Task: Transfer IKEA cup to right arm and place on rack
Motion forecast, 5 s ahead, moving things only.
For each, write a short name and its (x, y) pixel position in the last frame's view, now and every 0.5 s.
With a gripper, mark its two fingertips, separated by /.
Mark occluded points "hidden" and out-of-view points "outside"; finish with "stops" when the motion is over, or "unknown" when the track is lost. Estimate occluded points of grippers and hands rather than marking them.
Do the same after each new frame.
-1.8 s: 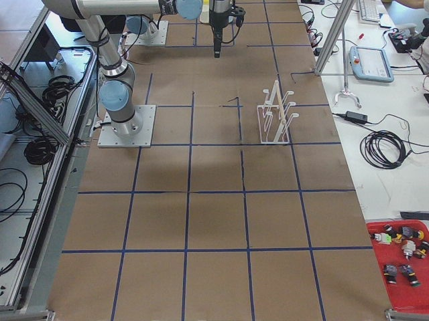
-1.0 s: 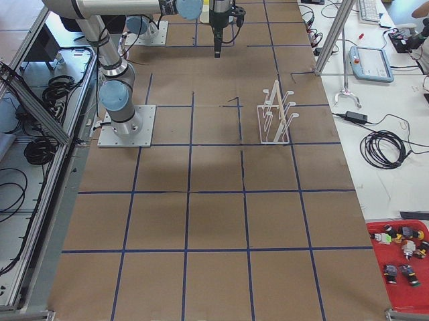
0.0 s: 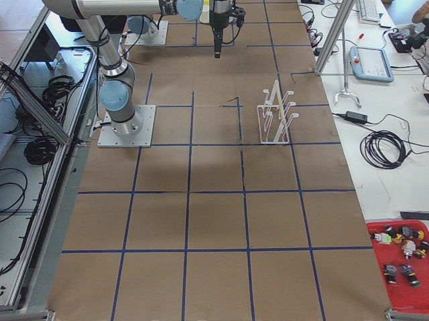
robot's left gripper: outside outside outside outside/(226, 7) (226, 9)/(226, 16) (227, 11)/(227, 18) (227, 12)/(227, 17) (228, 12)/(228, 12) outside outside outside
robot's right gripper: (218, 45)/(217, 58) (219, 46)/(218, 58) (219, 45)/(218, 58) (219, 45)/(219, 57) (232, 41)/(232, 54) (243, 28)/(242, 45) (246, 14)/(241, 34) (245, 9)/(238, 29) (239, 14)/(232, 33) stops

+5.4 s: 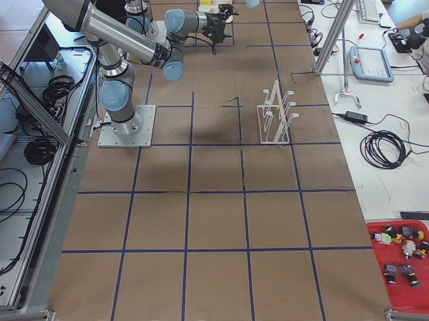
light blue cup: (252, 0) (248, 7) (244, 13) (240, 18) (237, 23) (235, 26) (236, 26) (236, 26) (237, 26) (237, 26) (242, 27)
robot's left gripper: outside (248, 6)/(248, 6) (235, 15)/(235, 15) (229, 24)/(229, 24) (229, 24)/(228, 24) (228, 24)/(228, 24) (228, 24)/(228, 24) (229, 24)/(228, 24) (229, 24)/(228, 24) (229, 23)/(228, 24) (235, 18)/(225, 20)
robot's right gripper: (238, 16)/(232, 35) (238, 16)/(231, 35) (238, 17)/(231, 36) (238, 25)/(228, 42) (236, 24)/(225, 40) (239, 21)/(228, 36) (242, 20)/(231, 35) stops

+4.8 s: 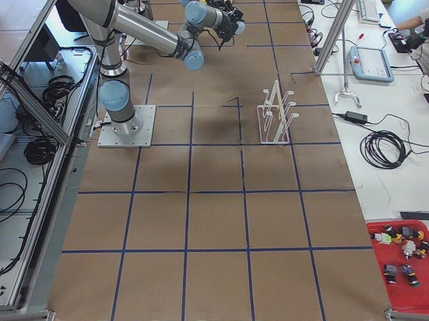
light blue cup: (237, 26) (250, 29) (265, 34) (285, 42) (291, 55) (295, 69) (299, 82) (294, 90) (289, 98) stops
robot's left gripper: (233, 21)/(226, 22) (238, 13)/(225, 15) (243, 0)/(234, 3) outside outside outside outside outside outside outside outside/(206, 5)
robot's right gripper: (244, 22)/(236, 33) (251, 22)/(243, 33) (271, 26)/(265, 40) (291, 37)/(287, 51) (308, 49)/(307, 62) (310, 64)/(311, 75) (304, 74)/(306, 85) (299, 80)/(300, 90) (296, 78)/(297, 92) (299, 63)/(300, 78) (288, 34)/(287, 53)

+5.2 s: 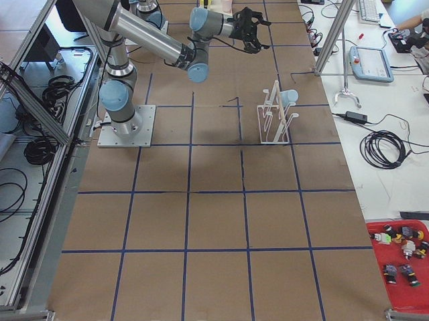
white cup: hidden hidden hidden hidden hidden hidden hidden hidden (258, 3) (251, 8) (244, 13)
robot's left gripper: (207, 4)/(207, 11) (205, 10)/(205, 17) (204, 11)/(204, 17) (206, 12)/(206, 13) outside/(214, 0) outside outside outside (252, 3)/(251, 3) (237, 17)/(236, 17) (232, 18)/(232, 18)
robot's right gripper: (272, 26)/(270, 47) (253, 12)/(249, 34) (245, 6)/(239, 26) (244, 9)/(238, 28) (244, 9)/(238, 28) (244, 9)/(237, 28) (244, 9)/(237, 28) (240, 15)/(233, 34) (242, 15)/(233, 32) stops

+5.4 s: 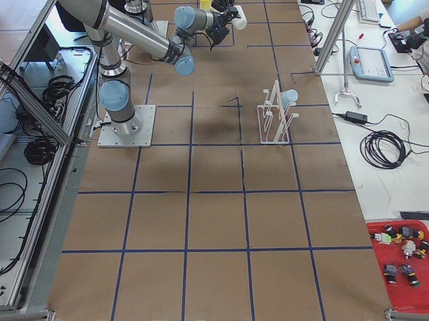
white cup: (239, 17) (239, 19) (239, 20) (239, 20) (240, 20) (240, 20) (242, 21) (247, 22) (254, 25) (270, 38) (286, 51)
robot's left gripper: (232, 18)/(232, 18) (232, 18)/(232, 18) (232, 18)/(232, 18) (232, 18)/(232, 18) (232, 18)/(232, 18) (233, 17)/(232, 17) (238, 14)/(226, 16) outside/(227, 2) outside outside outside
robot's right gripper: (240, 17)/(229, 31) (242, 16)/(230, 30) (247, 14)/(235, 28) (249, 15)/(237, 29) (248, 17)/(239, 27) (247, 16)/(239, 26) (247, 17)/(239, 27) (248, 17)/(239, 27) (260, 20)/(252, 31) (275, 31)/(270, 45) (290, 46)/(289, 61)

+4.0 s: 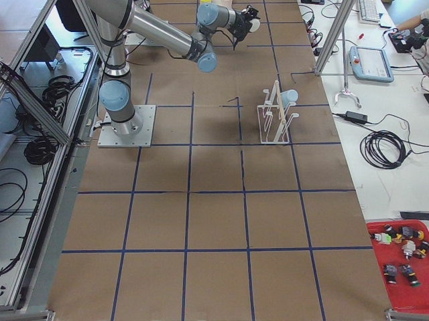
white cup: (253, 24) (269, 37) (285, 50) (298, 69) (310, 90) (312, 104) (304, 109) (299, 111) (295, 115) (292, 120) (292, 120)
robot's right gripper: (259, 19)/(251, 31) (274, 30)/(269, 44) (289, 45)/(288, 60) (307, 60)/(309, 73) (323, 83)/(326, 95) (317, 98)/(321, 109) (309, 102)/(311, 114) (304, 105)/(306, 116) (303, 100)/(306, 116) (302, 87)/(305, 104) (288, 66)/(292, 82)

